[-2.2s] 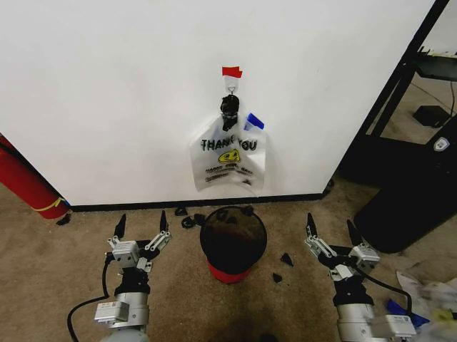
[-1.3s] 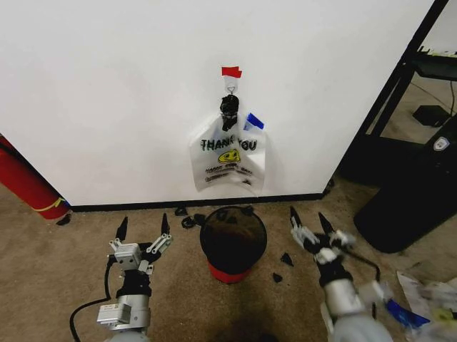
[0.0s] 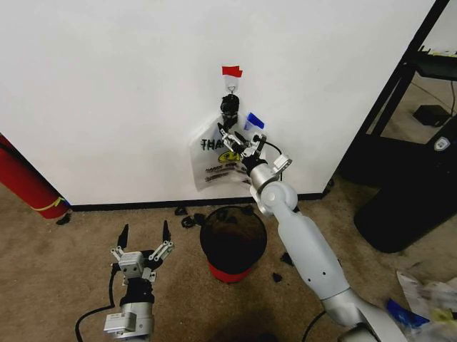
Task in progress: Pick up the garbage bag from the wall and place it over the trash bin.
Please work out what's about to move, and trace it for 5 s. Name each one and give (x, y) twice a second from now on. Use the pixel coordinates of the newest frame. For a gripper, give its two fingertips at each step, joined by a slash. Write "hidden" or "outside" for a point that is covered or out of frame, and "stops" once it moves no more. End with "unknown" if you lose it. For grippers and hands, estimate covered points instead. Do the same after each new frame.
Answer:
translucent plastic bag with blue handles: (229, 154) (229, 154) (230, 153) (231, 153) (235, 154) (241, 157) (240, 162) (245, 168) (245, 172) (250, 174) (256, 174)
robot's left gripper: (128, 226)/(164, 221) (130, 225)/(165, 220) (130, 225)/(164, 221) (130, 225)/(165, 221) (131, 225)/(166, 221) (136, 224)/(170, 221) (138, 223)/(172, 220) (143, 223)/(176, 220) (144, 222)/(178, 219) (147, 217)/(180, 215) (152, 219)/(185, 217)
robot's right gripper: (235, 133)/(221, 126) (232, 125)/(225, 122) (232, 125)/(232, 125) (234, 143)/(234, 143) (236, 170)/(236, 170) (246, 193)/(246, 193) (252, 218)/(252, 218) (255, 240)/(255, 240) (255, 254)/(255, 254) (265, 251)/(265, 251) (292, 251)/(292, 251)

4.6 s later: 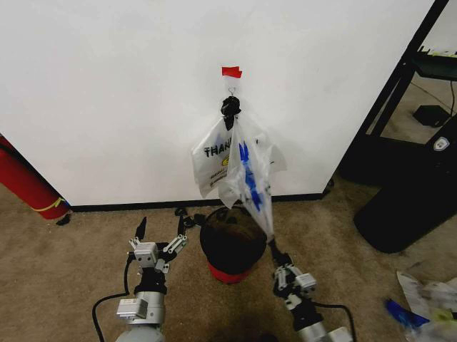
translucent plastic bag with blue handles: (251, 174) (257, 174) (261, 174) (260, 171) (258, 167) (257, 165) (258, 165) (259, 165) (258, 166) (250, 166) (243, 166)
robot's left gripper: (147, 218)/(181, 216) (152, 219)/(185, 217) (155, 220)/(188, 218) (161, 201)/(194, 202) (219, 186)/(250, 193) (243, 175)/(271, 181) (248, 172)/(272, 176) (256, 173)/(265, 174) (250, 168)/(250, 168) (238, 165)/(238, 165) (239, 169)/(239, 169)
robot's right gripper: (273, 249)/(273, 249) (293, 253)/(293, 253) (295, 258)/(295, 258) (287, 217)/(286, 217) (288, 214)/(287, 214) (298, 218)/(298, 218) (298, 219)/(298, 219) (300, 220)/(300, 220) (303, 219)/(301, 220) (331, 216)/(311, 220) (342, 171)/(311, 184)

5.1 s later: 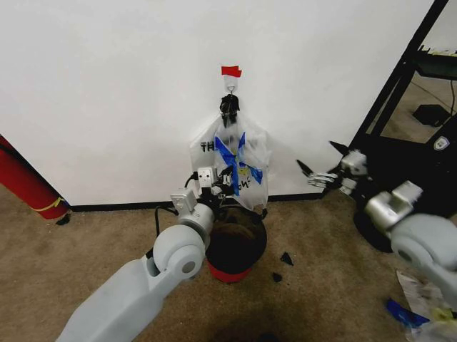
translucent plastic bag with blue handles: (241, 166) (243, 168) (242, 168) (241, 167) (241, 167) (236, 164) (240, 168) (246, 180) (247, 188) (247, 201) (250, 197)
robot's left gripper: (235, 168)/(235, 168) (228, 165)/(229, 165) (226, 162)/(226, 162) (225, 161)/(226, 161) (224, 162)/(224, 162) (206, 166)/(206, 165) (205, 172)/(205, 172) (209, 190)/(209, 190) (201, 205)/(201, 205) (201, 215)/(201, 215) (200, 193)/(201, 193)
robot's right gripper: (338, 157)/(308, 171) (270, 141)/(251, 166) (254, 152)/(244, 176) (254, 164)/(249, 175) (255, 170)/(255, 170) (262, 151)/(262, 151) (278, 161)/(278, 161) (295, 196)/(295, 196) (296, 202)/(296, 202) (299, 214)/(299, 214) (303, 197)/(303, 197)

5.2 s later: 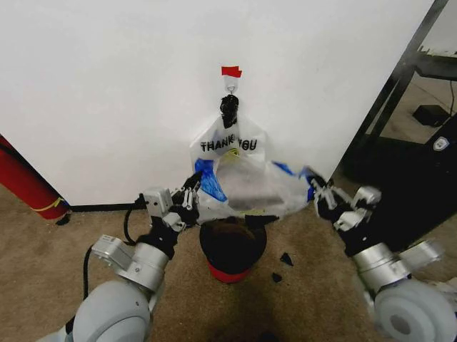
translucent plastic bag with blue handles: (251, 191) (247, 183) (232, 203) (231, 219) (233, 227) (231, 232) (230, 238) (231, 243) (232, 246) stops
robot's left gripper: (199, 173)/(200, 173) (190, 164)/(190, 164) (190, 179)/(190, 179) (196, 199)/(196, 199) (192, 210)/(193, 210) (184, 232)/(185, 232) (186, 263)/(187, 263) (189, 272)/(189, 272) (191, 274)/(191, 274) stops
robot's right gripper: (307, 172)/(307, 172) (307, 155)/(307, 155) (268, 184)/(268, 184) (281, 186)/(281, 186) (276, 203)/(276, 203) (279, 226)/(279, 226) (279, 242)/(278, 242) (281, 250)/(281, 250) (277, 246)/(277, 246) (274, 241)/(273, 241) (275, 241)/(275, 241)

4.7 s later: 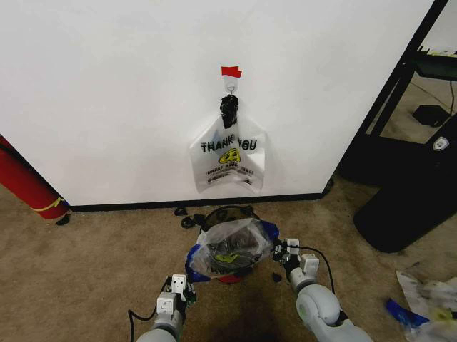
translucent plastic bag with blue handles: (231, 249) (232, 250) (231, 251) (231, 251) (231, 251) (231, 251) (231, 251) (232, 250) (231, 245) (227, 240) (227, 243)
black and red trash bin: (233, 242) (233, 242) (233, 242) (233, 242) (233, 242) (233, 242) (233, 242) (233, 242) (229, 239) (220, 236) (217, 239)
robot's left gripper: (191, 274)/(191, 274) (191, 274)/(197, 275) (179, 272)/(204, 276) (179, 240)/(208, 243) (185, 199)/(210, 202) (203, 209)/(224, 215) (209, 213)/(223, 217) (213, 215)/(216, 215) (209, 212)/(210, 212) (192, 219)/(192, 219) (191, 228)/(192, 228)
robot's right gripper: (275, 239)/(275, 239) (281, 242)/(276, 242) (310, 243)/(289, 245) (326, 242)/(298, 244) (362, 224)/(328, 224) (364, 236)/(330, 235) (363, 235)/(329, 233) (363, 236)/(329, 234) (362, 235)/(328, 233) (358, 233)/(325, 231) (353, 235)/(320, 233)

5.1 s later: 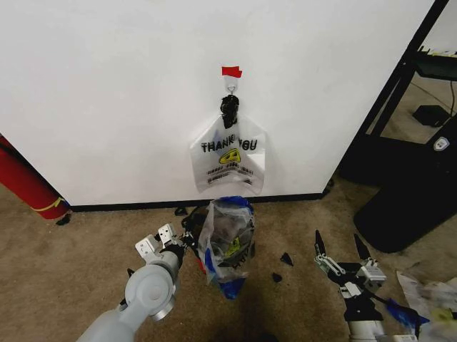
translucent plastic bag with blue handles: (227, 244) (224, 246) (222, 246) (221, 245) (221, 245) (221, 245) (221, 245) (223, 246) (227, 245) (230, 237) (236, 232)
black and red trash bin: (217, 240) (215, 241) (215, 240) (214, 239) (214, 239) (214, 239) (214, 239) (215, 240) (216, 238) (222, 228) (228, 221)
robot's left gripper: (190, 230)/(191, 229) (189, 231)/(189, 231) (180, 230)/(194, 224) (158, 215)/(184, 210) (162, 204)/(192, 203) (164, 205)/(193, 203) (164, 205)/(193, 203) (165, 206)/(194, 204) (167, 210)/(195, 207) (172, 203)/(201, 200) (196, 197)/(226, 196)
robot's right gripper: (352, 235)/(319, 233) (348, 236)/(315, 234) (347, 236)/(315, 234) (334, 236)/(304, 233) (290, 222)/(264, 221) (266, 224)/(241, 223) (253, 231)/(235, 230) (244, 235)/(239, 234) (243, 234)/(243, 234) (250, 220)/(250, 219) (260, 218)/(260, 218)

